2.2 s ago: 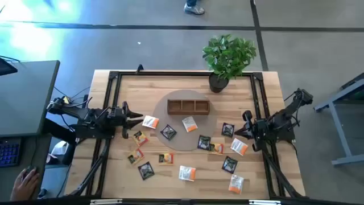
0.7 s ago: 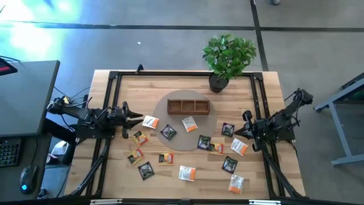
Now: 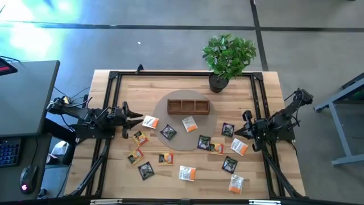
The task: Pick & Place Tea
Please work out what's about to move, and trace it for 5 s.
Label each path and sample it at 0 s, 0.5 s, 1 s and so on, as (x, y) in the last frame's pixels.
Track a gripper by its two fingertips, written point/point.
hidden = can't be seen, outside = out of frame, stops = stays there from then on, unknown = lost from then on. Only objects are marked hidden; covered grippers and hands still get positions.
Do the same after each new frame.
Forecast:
robot's left gripper: (143, 116)/(143, 120) (143, 116)/(143, 120) (143, 116)/(143, 120) (143, 116)/(143, 120) (139, 105)/(141, 109) (141, 109)/(141, 113) (136, 104)/(138, 108) (138, 106)/(140, 110) (138, 104)/(140, 107) (143, 111)/(145, 115) (153, 119)/(154, 123)
robot's right gripper: (235, 134)/(235, 133) (235, 134)/(235, 133) (235, 134)/(235, 133) (235, 134)/(235, 133) (235, 134)/(235, 133) (238, 133)/(238, 133) (239, 115)/(239, 115) (238, 112)/(239, 106) (217, 125)/(218, 119) (203, 138)/(204, 132) (204, 140)/(206, 135)

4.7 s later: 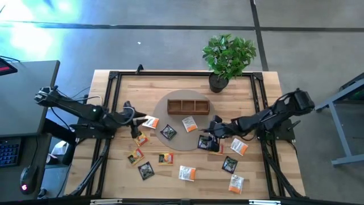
black tea packet: (204, 142) (203, 143) (203, 144) (202, 145) (200, 146) (199, 146) (197, 146) (197, 146) (197, 146) (196, 145) (195, 143)
robot's left gripper: (147, 115)/(149, 119) (154, 119)/(155, 123) (154, 119)/(155, 123) (154, 119)/(155, 123) (153, 119)/(154, 123) (157, 122)/(158, 126) (168, 130)/(169, 134) (182, 137)/(184, 140) (191, 140)/(194, 147) (191, 137)/(193, 144) (192, 139)/(192, 141)
robot's right gripper: (202, 139)/(203, 133) (204, 141)/(206, 135) (203, 143)/(203, 138) (204, 144)/(205, 138) (204, 142)/(204, 141) (201, 141)/(201, 141) (200, 140)/(200, 140) stops

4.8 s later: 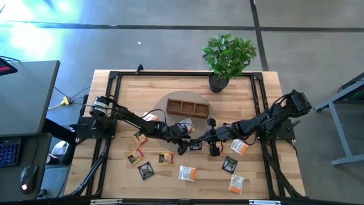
black tea packet: (196, 145) (195, 142) (187, 127) (172, 106) (172, 102) (175, 102) stops
robot's left gripper: (191, 138)/(193, 144) (192, 140)/(192, 140) (184, 127)/(184, 127) (164, 101)/(164, 101) (170, 101)/(170, 101) (172, 101)/(172, 101) (170, 98)/(171, 100) (166, 98)/(169, 104) (159, 119)/(161, 125) (158, 121)/(161, 127) (160, 123)/(163, 129)
robot's right gripper: (198, 140)/(198, 140) (198, 138)/(198, 137) (194, 129)/(196, 123) (196, 117)/(198, 112) (194, 118)/(196, 112) stops

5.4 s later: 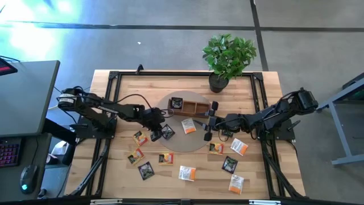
black tea packet: (167, 132) (169, 132) (168, 131) (173, 116) (178, 101) (178, 101) (178, 103) stops
robot's left gripper: (162, 129)/(164, 135) (163, 127)/(164, 133) (164, 128)/(164, 129) (173, 116)/(173, 116) (170, 96)/(170, 96) (172, 95)/(172, 95) (173, 96)/(173, 96) (174, 96)/(174, 99) (175, 92)/(175, 97) (152, 89)/(152, 95) (126, 89)/(129, 95)
robot's right gripper: (193, 120)/(195, 115) (193, 120)/(195, 115) (193, 121)/(194, 116) (193, 122)/(194, 116) (193, 122)/(194, 116) (193, 122)/(194, 116) (193, 122)/(194, 116) (193, 122)/(194, 116) (193, 122)/(195, 116) (203, 121)/(205, 116) (215, 126)/(216, 122)

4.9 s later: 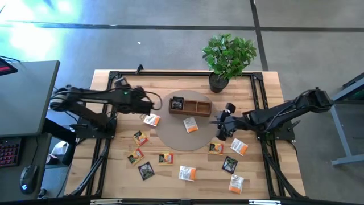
black tea packet: (228, 130) (228, 130) (228, 130) (227, 130) (222, 128) (205, 119) (183, 104) (180, 104) stops
robot's left gripper: (129, 87)/(132, 92) (138, 99)/(142, 104) (159, 108)/(160, 114) (164, 115)/(165, 121) (164, 113)/(165, 119) (164, 115)/(166, 120) (164, 114)/(165, 120) (162, 116)/(163, 122) (161, 116)/(163, 122) (161, 123)/(162, 129) (152, 148)/(150, 154)
robot's right gripper: (212, 122)/(214, 118) (226, 130)/(228, 126) (228, 128)/(229, 124) (227, 129)/(229, 125) (225, 129)/(226, 128) (205, 115)/(205, 115) (183, 99)/(183, 99) (179, 100)/(179, 100) (179, 103)/(179, 100) (175, 112)/(176, 106) (174, 125)/(174, 119)

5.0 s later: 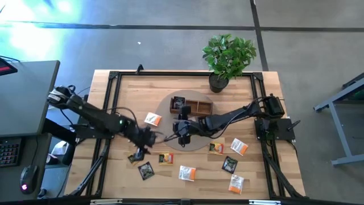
black tea packet: (146, 171) (146, 171) (146, 171) (146, 171) (147, 171) (146, 172) (153, 156) (170, 122) (179, 103) stops
robot's left gripper: (152, 148)/(150, 154) (145, 158)/(145, 164) (144, 161)/(145, 167) (144, 162)/(144, 168) (144, 163)/(144, 169) (145, 167)/(145, 167) (150, 148)/(150, 148) (170, 108)/(170, 108) (174, 96)/(174, 96) (175, 97)/(175, 97) (176, 99)/(176, 101)
robot's right gripper: (174, 125)/(174, 119) (174, 126)/(174, 119) (172, 124)/(173, 117) (169, 122)/(169, 116) (169, 122)/(169, 115) (169, 122)/(169, 115) (181, 116)/(180, 110) (208, 114)/(210, 110) (210, 117)/(212, 114) stops

